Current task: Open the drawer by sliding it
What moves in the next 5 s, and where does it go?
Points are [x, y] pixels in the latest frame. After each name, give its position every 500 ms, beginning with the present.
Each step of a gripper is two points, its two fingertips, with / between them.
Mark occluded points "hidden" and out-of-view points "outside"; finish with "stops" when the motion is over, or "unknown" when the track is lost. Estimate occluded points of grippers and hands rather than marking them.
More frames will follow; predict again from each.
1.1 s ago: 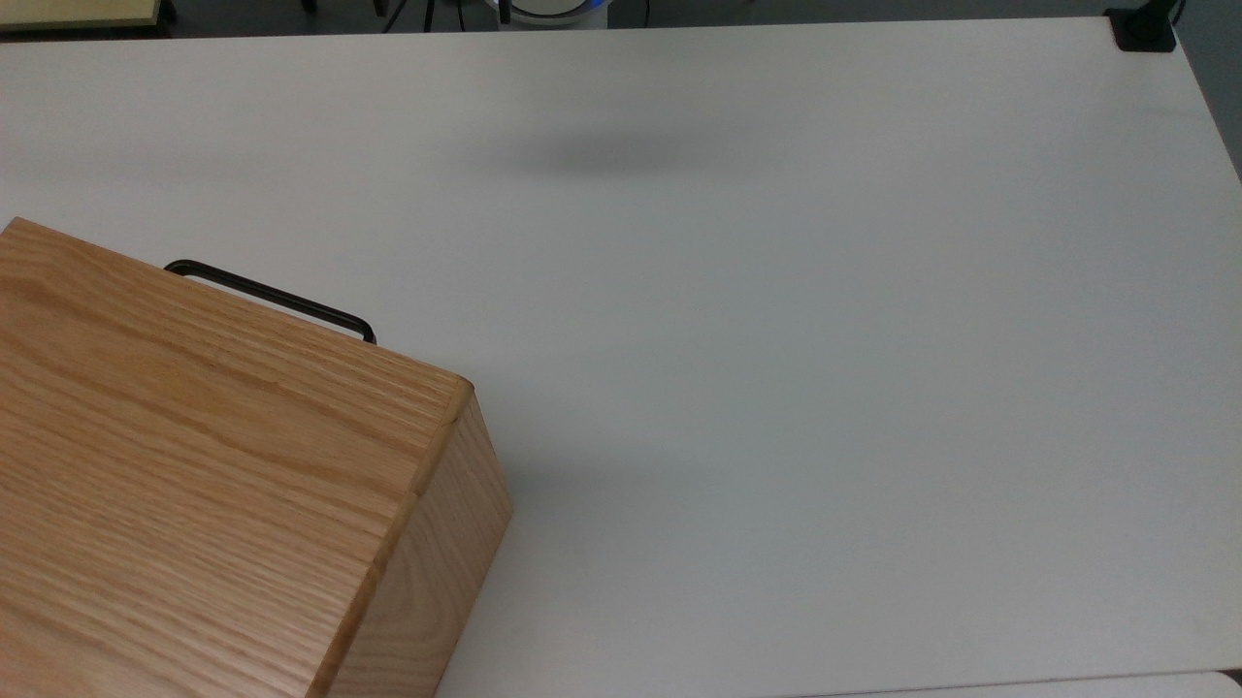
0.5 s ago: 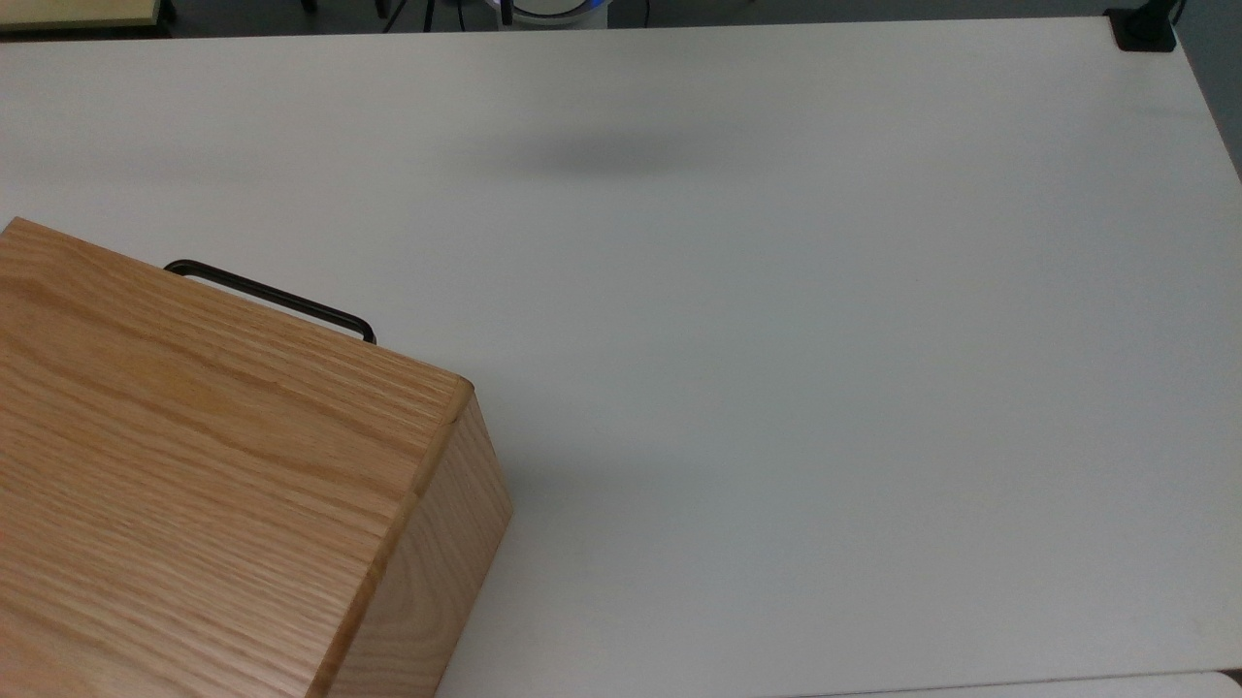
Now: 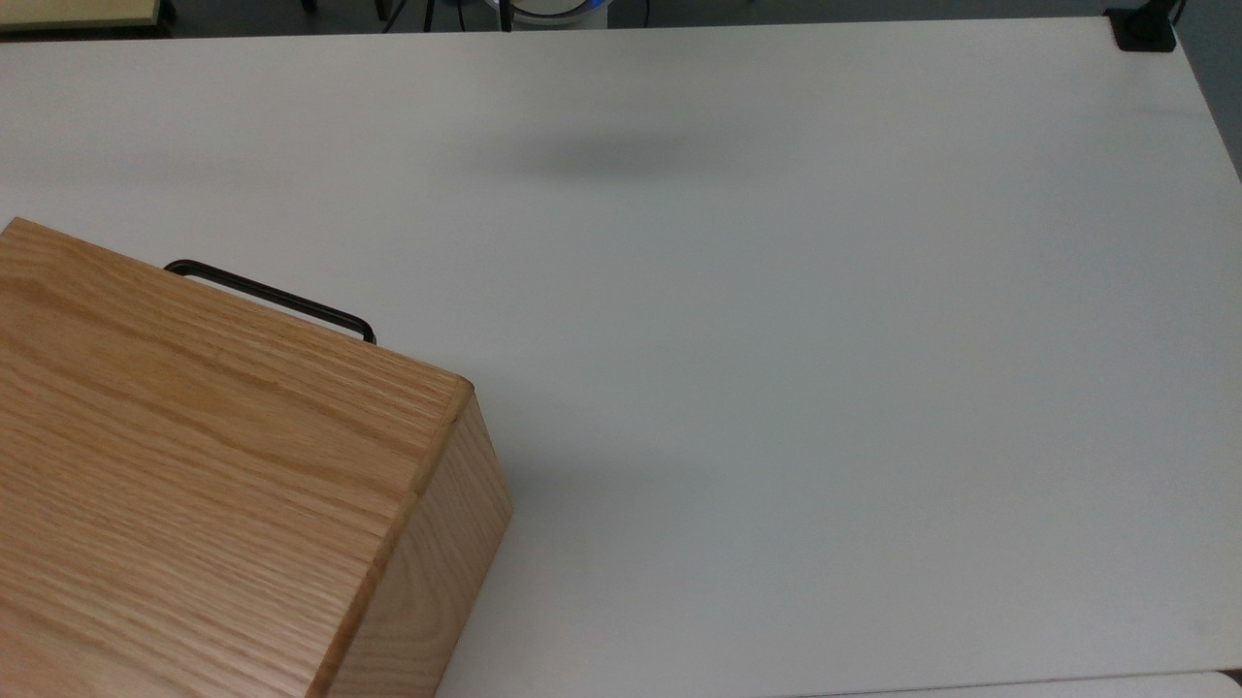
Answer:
wooden drawer with black handle: [192, 479] [192, 479] [192, 479] [192, 479] [192, 479] [192, 479] [196, 473] [241, 395] [288, 316] [318, 273] [318, 273]
gripper: [392, 19]/[503, 28] [366, 31]/[438, 73] [326, 118]/[319, 153] [298, 238]/[284, 256] [299, 277]/[284, 295] [283, 300]/[272, 313] [283, 299]/[274, 308] [323, 224]/[318, 233] [370, 134]/[367, 143] [420, 42]/[420, 48] outside/[457, 13]

